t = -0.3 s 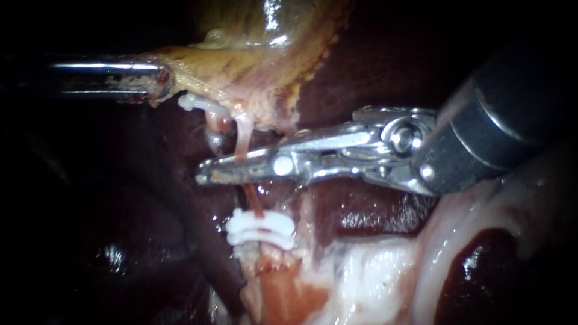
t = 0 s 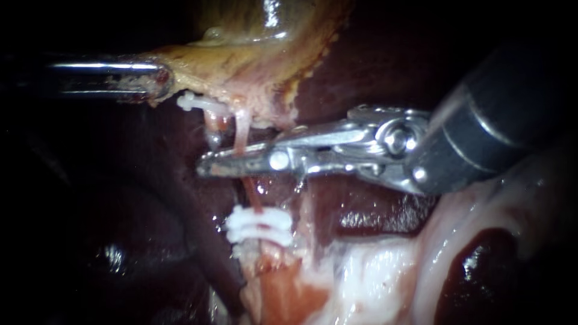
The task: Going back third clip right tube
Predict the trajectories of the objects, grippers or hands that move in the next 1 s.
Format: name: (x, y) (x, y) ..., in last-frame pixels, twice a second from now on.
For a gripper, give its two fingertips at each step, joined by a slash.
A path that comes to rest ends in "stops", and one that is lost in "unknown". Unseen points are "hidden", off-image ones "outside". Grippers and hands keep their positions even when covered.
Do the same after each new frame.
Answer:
right gripper: (203, 160)/(201, 171) (218, 134)/(234, 171) (317, 165)/(316, 226)

